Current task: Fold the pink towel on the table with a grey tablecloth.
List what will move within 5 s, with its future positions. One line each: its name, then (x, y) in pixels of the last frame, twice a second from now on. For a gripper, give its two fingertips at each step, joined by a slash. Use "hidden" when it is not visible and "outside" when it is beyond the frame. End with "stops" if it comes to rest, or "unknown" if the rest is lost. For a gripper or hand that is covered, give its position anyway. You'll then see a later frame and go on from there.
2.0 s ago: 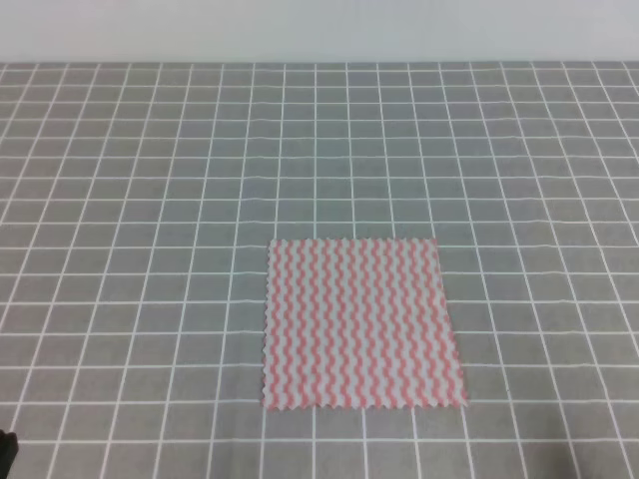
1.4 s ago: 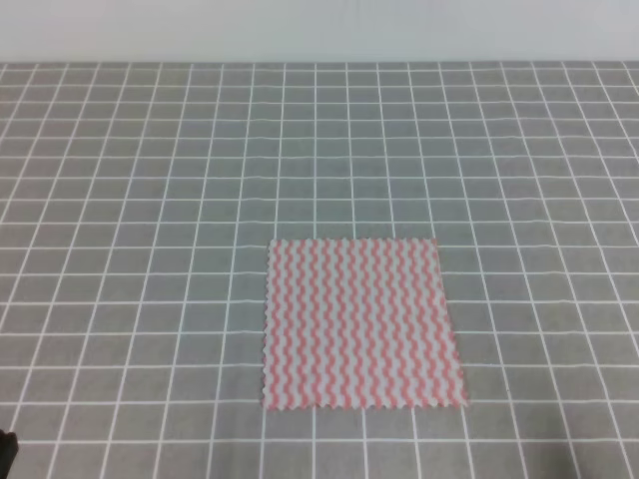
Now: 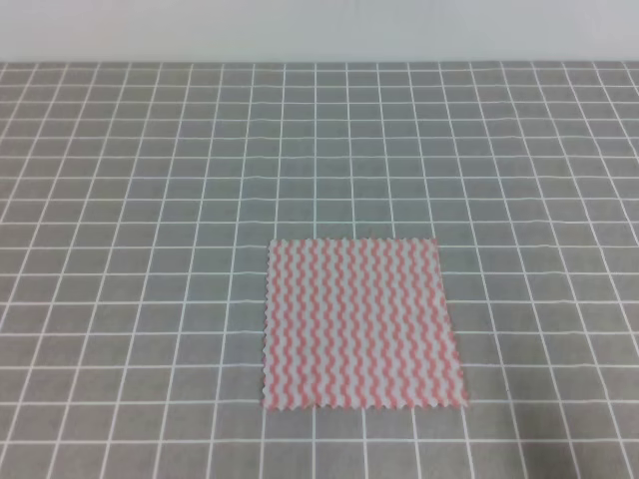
pink and white zigzag towel: (359, 325) (359, 325) (359, 325) (359, 325) (359, 325) (359, 325) (359, 325) (355, 320) (349, 312) (347, 309) (347, 306)
left gripper: outside outside (147, 325)/(139, 379) (174, 322)/(162, 372) (196, 327)/(181, 383) (202, 329)/(185, 387) (203, 329)/(186, 389) (219, 341)/(200, 408) (244, 359)/(221, 438) (268, 360)/(262, 429) (293, 355)/(307, 411)
right gripper: outside outside (613, 367)/(610, 386) (506, 365)/(506, 384) (454, 351)/(458, 378) (439, 351)/(448, 382) (433, 354)/(447, 387) (425, 337)/(440, 369) (414, 306)/(429, 334) (408, 295)/(423, 321) (403, 287)/(419, 312)

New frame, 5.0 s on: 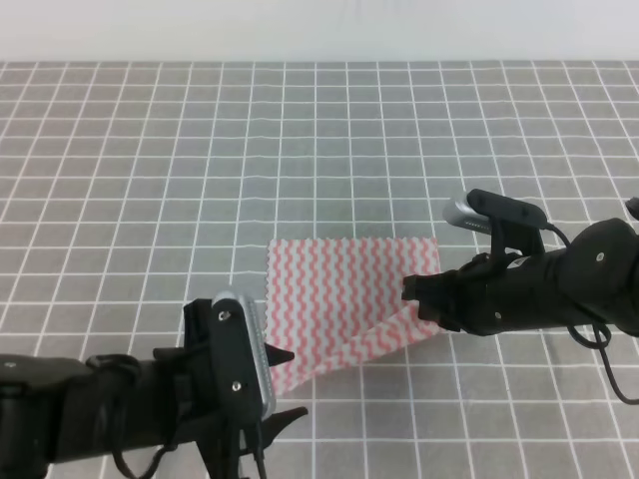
pink and white zigzag towel: (347, 306) (347, 305) (347, 306) (347, 306) (348, 305) (350, 303) (354, 296) (360, 285) (359, 282) stops
left gripper: (293, 355)/(307, 411) (300, 378)/(311, 421) (292, 387)/(303, 410) (292, 392)/(302, 409) (292, 385)/(298, 397) (290, 361)/(291, 370) (292, 324)/(289, 332) (294, 295)/(291, 303) (294, 276)/(292, 284) (290, 268)/(289, 277) (290, 259)/(291, 271)
right gripper: (403, 287)/(419, 312) (403, 287)/(420, 311) (403, 289)/(419, 313) (403, 290)/(419, 314) (403, 290)/(419, 314) (403, 289)/(419, 313) (410, 281)/(426, 304) (420, 261)/(436, 286) (405, 248)/(421, 275) (409, 239)/(423, 268) (408, 229)/(422, 260)

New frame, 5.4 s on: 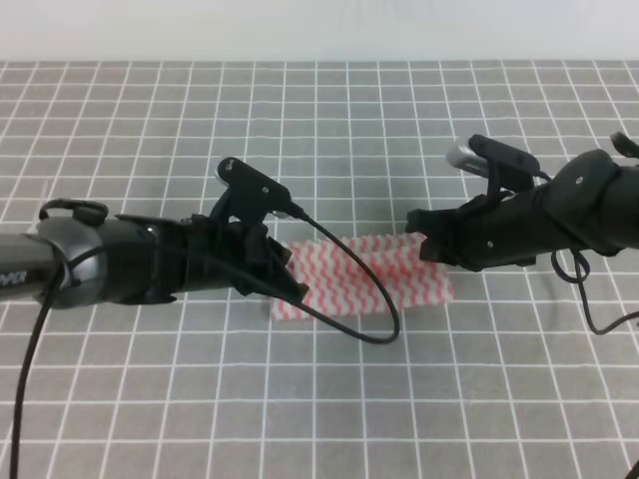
left gripper: (291, 252)/(293, 265) (296, 255)/(296, 267) (297, 255)/(297, 267) (297, 254)/(297, 266) (296, 253)/(296, 265) (291, 250)/(291, 261) (286, 236)/(286, 247) (288, 235)/(288, 249) (291, 194)/(303, 228) (301, 255)/(316, 285) (306, 241)/(318, 272)

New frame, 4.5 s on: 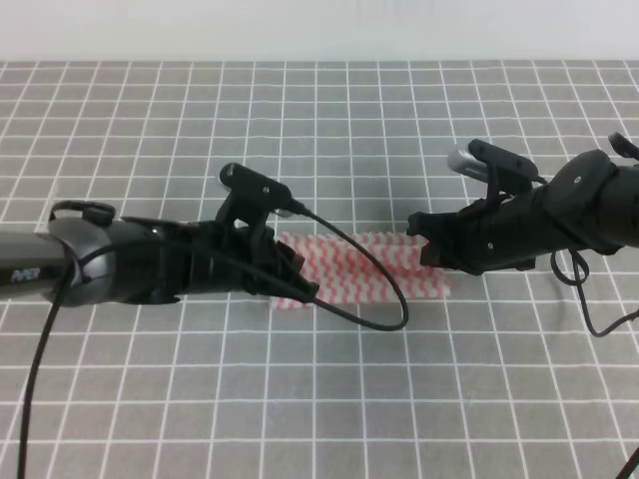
left gripper: (302, 259)/(316, 288) (306, 242)/(319, 274) (309, 262)/(321, 291) (310, 268)/(321, 297) (310, 268)/(321, 297) (312, 248)/(322, 279) (311, 250)/(323, 277) (301, 259)/(316, 285) (293, 260)/(309, 287) (301, 253)/(312, 276) (310, 245)/(316, 265)
right gripper: (407, 224)/(421, 258) (408, 226)/(419, 261) (413, 214)/(422, 248) (407, 192)/(410, 226) (401, 197)/(410, 232) (403, 194)/(415, 225) (400, 209)/(410, 243) (398, 231)/(407, 270) (399, 241)/(409, 282) (403, 230)/(414, 271) (408, 219)/(419, 260)

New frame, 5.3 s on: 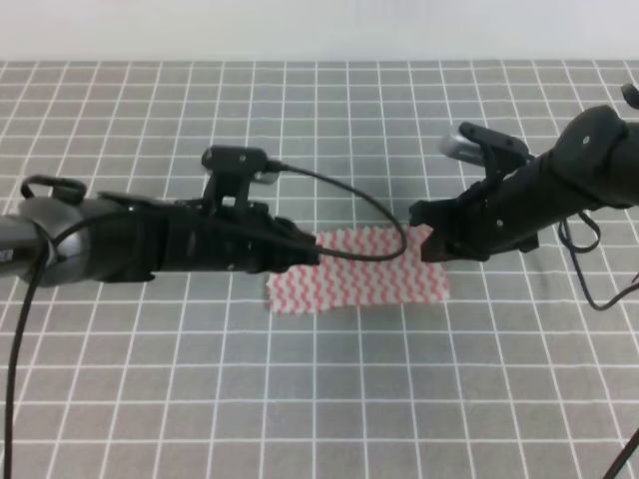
pink and white zigzag towel: (356, 268) (356, 268) (356, 269) (356, 269) (353, 269) (341, 270) (337, 270) (327, 271) (322, 274) (319, 275) (316, 275)
left gripper: (315, 241)/(318, 259) (309, 260)/(311, 276) (310, 264)/(311, 279) (313, 266)/(313, 281) (318, 269)/(316, 284) (319, 262)/(317, 278) (305, 256)/(304, 270) (299, 264)/(298, 277) (299, 267)/(298, 280) (294, 267)/(293, 280) (287, 266)/(286, 279)
right gripper: (410, 213)/(422, 253) (416, 222)/(426, 260) (415, 225)/(424, 265) (413, 224)/(423, 268) (404, 215)/(413, 260) (373, 196)/(374, 241) (365, 197)/(367, 242) (335, 193)/(336, 238) (316, 208)/(318, 251) (305, 214)/(308, 257) (295, 210)/(298, 254)

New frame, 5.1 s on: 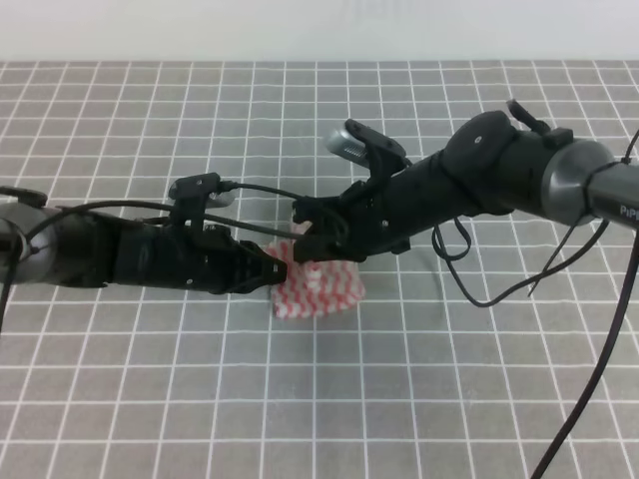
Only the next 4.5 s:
left gripper: (286, 265)/(285, 278) (284, 265)/(283, 278) (279, 262)/(278, 275) (273, 253)/(272, 265) (272, 246)/(271, 258) (300, 260)/(298, 273) (296, 265)/(294, 279) (288, 262)/(286, 276) (303, 282)/(299, 295) (295, 289)/(291, 302)
right gripper: (294, 210)/(296, 253) (296, 226)/(300, 268) (294, 221)/(296, 266) (291, 212)/(283, 257) (319, 202)/(306, 249) (335, 215)/(330, 261) (340, 225)/(338, 268) (341, 230)/(339, 273) (341, 237)/(339, 283) (341, 238)/(340, 286)

